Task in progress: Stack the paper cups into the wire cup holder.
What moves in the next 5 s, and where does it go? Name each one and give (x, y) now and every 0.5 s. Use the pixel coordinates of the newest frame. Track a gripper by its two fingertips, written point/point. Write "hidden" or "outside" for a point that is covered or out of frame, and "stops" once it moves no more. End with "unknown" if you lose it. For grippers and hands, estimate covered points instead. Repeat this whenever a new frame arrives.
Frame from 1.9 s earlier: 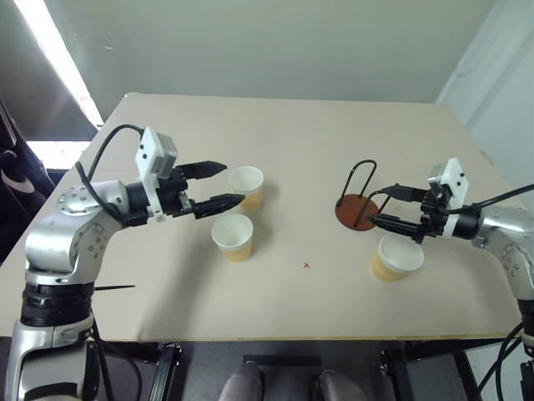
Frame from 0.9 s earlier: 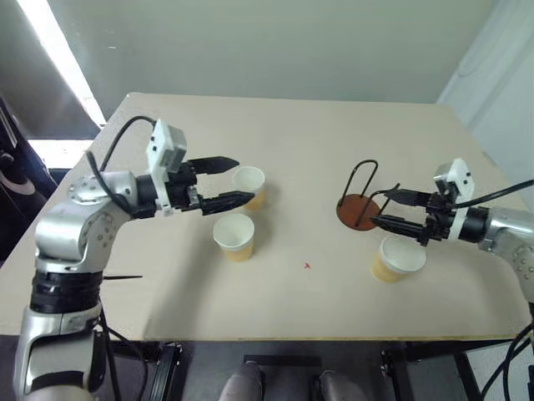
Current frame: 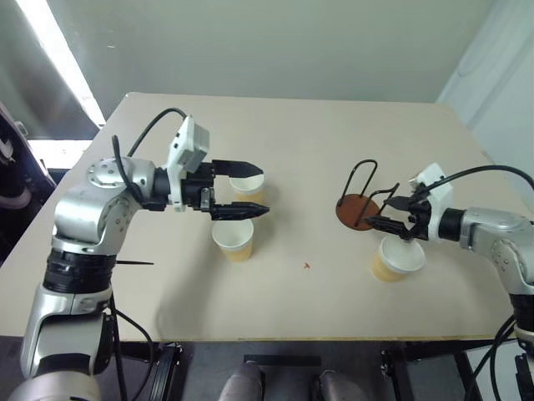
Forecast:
wire cup holder with wooden base: (361, 202) (361, 202) (364, 200) (341, 227) (319, 254) (313, 260) stops
left gripper: (264, 172)/(270, 209) (263, 171)/(270, 209) (259, 178)/(264, 216) (257, 204)/(255, 246) (254, 230)/(246, 276) (254, 233)/(246, 280) (260, 229)/(252, 276) (267, 227)/(259, 274) (273, 222)/(264, 271) (277, 223)/(267, 273) (267, 212)/(260, 259)
right gripper: (383, 201)/(363, 220) (372, 193)/(350, 208) (367, 195)/(363, 200) (347, 226)/(345, 231) (327, 256)/(327, 263) (323, 262)/(324, 281) (331, 245)/(333, 288) (350, 241)/(353, 289) (385, 241)/(388, 288) (389, 253)/(392, 288) (401, 254)/(395, 270)

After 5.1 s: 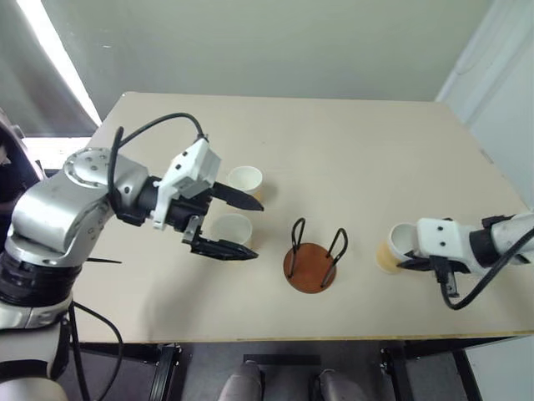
paper cup with tan sleeve: (403, 247) (378, 201) (350, 211) (333, 229) (324, 248) stops
paper cup with tan sleeve: (232, 237) (232, 237) (232, 237) (232, 237) (232, 237) (232, 237) (232, 237) (232, 237) (232, 238) (238, 237) (259, 212)
left gripper: (264, 209)/(259, 256) (260, 207)/(253, 253) (258, 211)/(251, 256) (258, 211)/(251, 256) (257, 211)/(251, 256) (248, 217)/(241, 264) (236, 221)/(230, 266) (227, 227)/(224, 271) (233, 236)/(232, 269) (238, 248)/(240, 256) (255, 219)/(263, 233)
right gripper: (404, 254)/(396, 266) (385, 210)/(373, 224) (356, 220)/(347, 235) (333, 224)/(333, 248) (314, 209)/(324, 253) (326, 184)/(327, 227) (337, 180)/(337, 221) (346, 178)/(345, 219) (352, 177)/(351, 218) (365, 183)/(364, 223) (375, 204)/(378, 242)

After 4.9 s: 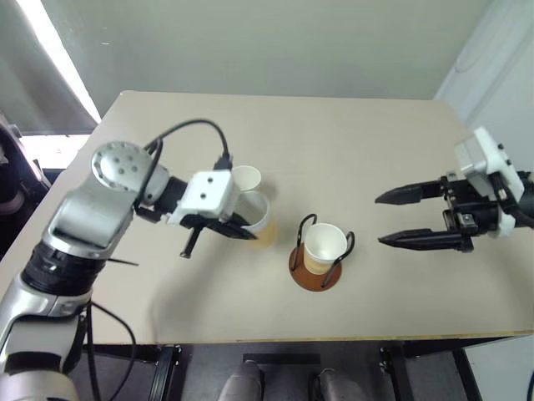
paper cup with tan sleeve: (254, 218) (281, 189) (306, 195) (322, 207) (323, 218) (326, 224) (330, 244) stops
left gripper: (250, 226)/(257, 238) (272, 190)/(285, 211) (297, 196)/(307, 217) (315, 208)/(322, 227) (316, 219)/(320, 237) (325, 220)/(321, 242) (333, 206)/(308, 246) (281, 173)/(274, 209) (261, 174)/(255, 205) (257, 185)/(254, 205) (253, 196)/(254, 205)
right gripper: (375, 201)/(378, 240) (376, 216)/(380, 253) (393, 200)/(394, 241) (403, 193)/(399, 236) (406, 191)/(400, 235) (406, 190)/(400, 234) (403, 186)/(398, 230) (391, 170)/(387, 215) (390, 167)/(386, 209) (396, 165)/(391, 204) (402, 162)/(395, 200)

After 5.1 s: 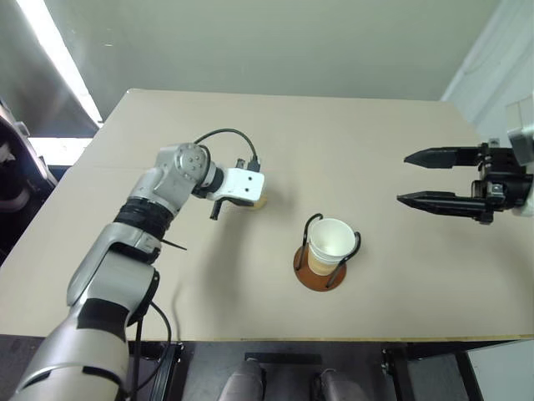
paper cup with tan sleeve: (249, 188) (273, 171) (308, 161) (328, 182) (333, 202) (333, 212) (330, 216) (334, 237) stops
left gripper: (254, 195)/(255, 205) (271, 176)/(279, 192) (300, 162)/(312, 187) (318, 181)/(328, 207) (326, 202)/(332, 226) (328, 213)/(331, 236) (323, 218)/(326, 239) (350, 211)/(323, 247) (301, 197)/(268, 227) (235, 196)/(197, 211) (170, 195)/(125, 195)
right gripper: (404, 160)/(396, 197) (414, 179)/(411, 217) (420, 199)/(422, 242) (426, 188)/(426, 237) (428, 185)/(426, 231) (431, 183)/(426, 229) (431, 184)/(426, 230) (431, 183)/(427, 228) (435, 181)/(425, 213) (437, 185)/(421, 199) (439, 188)/(416, 185)

